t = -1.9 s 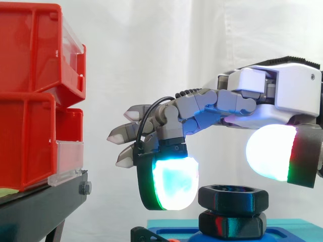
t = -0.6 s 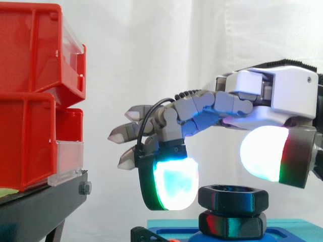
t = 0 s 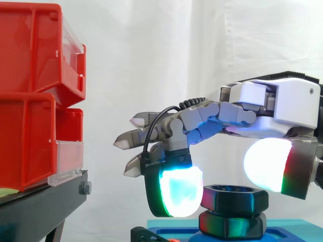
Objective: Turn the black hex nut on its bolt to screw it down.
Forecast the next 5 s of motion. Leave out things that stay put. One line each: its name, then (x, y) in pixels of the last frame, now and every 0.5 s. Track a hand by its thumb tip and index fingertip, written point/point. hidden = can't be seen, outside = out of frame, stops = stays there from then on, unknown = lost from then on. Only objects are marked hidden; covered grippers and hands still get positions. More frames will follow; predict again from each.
robot hand with glowing fingertips: (247, 165)/(189, 209) (246, 165)/(189, 208) (248, 165)/(194, 204) (251, 155)/(197, 194) (254, 163)/(187, 194) (258, 171)/(178, 195) (265, 159)/(184, 205) (273, 147)/(191, 215) (270, 146)/(192, 215) (263, 145)/(189, 211) (263, 142)/(191, 204)

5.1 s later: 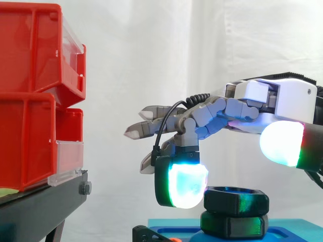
robot hand with glowing fingertips: (263, 142)/(192, 203) (265, 129)/(195, 189) (264, 105)/(193, 165) (251, 99)/(170, 156) (243, 142)/(165, 183) (236, 179)/(168, 197) (241, 190)/(173, 204) (257, 185)/(181, 213) (247, 200)/(183, 216) (247, 204)/(183, 220) (249, 228)/(172, 228)

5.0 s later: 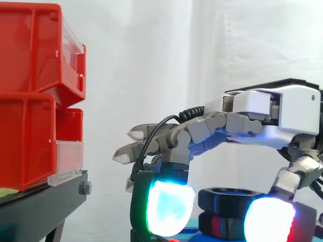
robot hand with glowing fingertips: (249, 228)/(172, 228) (257, 201)/(172, 228) (256, 197)/(178, 214) (256, 204)/(184, 212) (259, 215)/(189, 221) (260, 224)/(194, 227) (256, 221)/(197, 223) (254, 220)/(195, 220) (254, 219)/(194, 217) (255, 217)/(191, 216) (262, 197)/(182, 203)

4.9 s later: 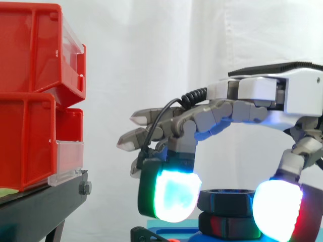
robot hand with glowing fingertips: (256, 213)/(180, 216) (284, 142)/(202, 158) (321, 112)/(274, 121) (322, 20)/(307, 31) (322, 103)/(316, 123) (322, 154)/(322, 176) (322, 152)/(322, 175) (322, 150)/(322, 172) (322, 147)/(320, 170) stops

